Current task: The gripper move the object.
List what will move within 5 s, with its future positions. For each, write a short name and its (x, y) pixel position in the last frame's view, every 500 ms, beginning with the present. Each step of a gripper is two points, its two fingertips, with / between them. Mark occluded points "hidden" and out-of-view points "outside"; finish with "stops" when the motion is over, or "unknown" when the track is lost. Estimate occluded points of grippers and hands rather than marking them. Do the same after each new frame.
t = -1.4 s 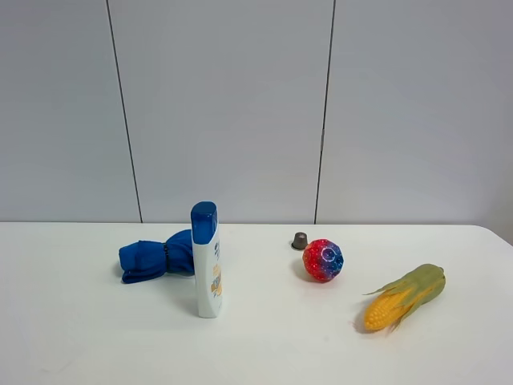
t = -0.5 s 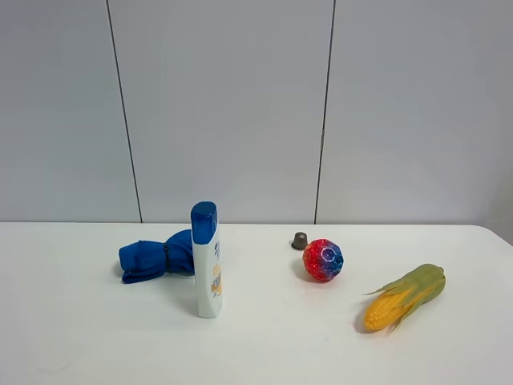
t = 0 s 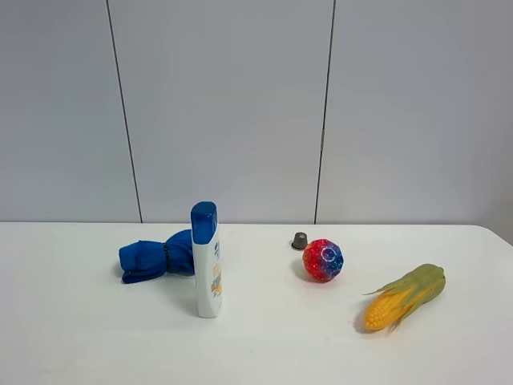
black robot gripper: outside outside outside outside (337, 139)/(405, 136) (297, 182)/(359, 176) (279, 220)/(333, 216) (278, 227)/(331, 225) (276, 235)/(329, 234) (275, 243)/(326, 243) (288, 245)/(313, 245)

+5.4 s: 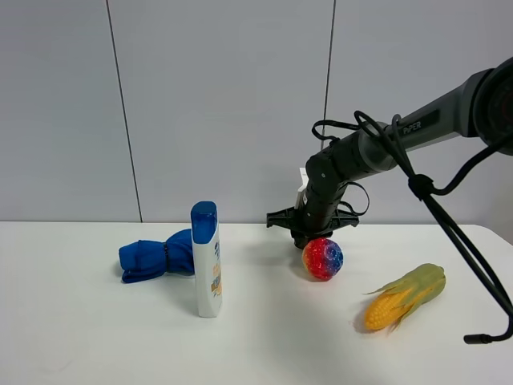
small dark coffee capsule: (301, 241) (297, 189) (209, 92) (84, 189) (89, 315) (92, 331) (95, 335) (97, 339) stops
black robot gripper: (295, 244)/(307, 244) (290, 191)/(304, 192) (200, 93)/(219, 95) (74, 195)/(92, 189) (79, 326)/(95, 311) (82, 339)/(99, 324) (56, 285)/(80, 273) (31, 232)/(61, 222) outside (243, 117)/(253, 118) (308, 152)/(317, 155)

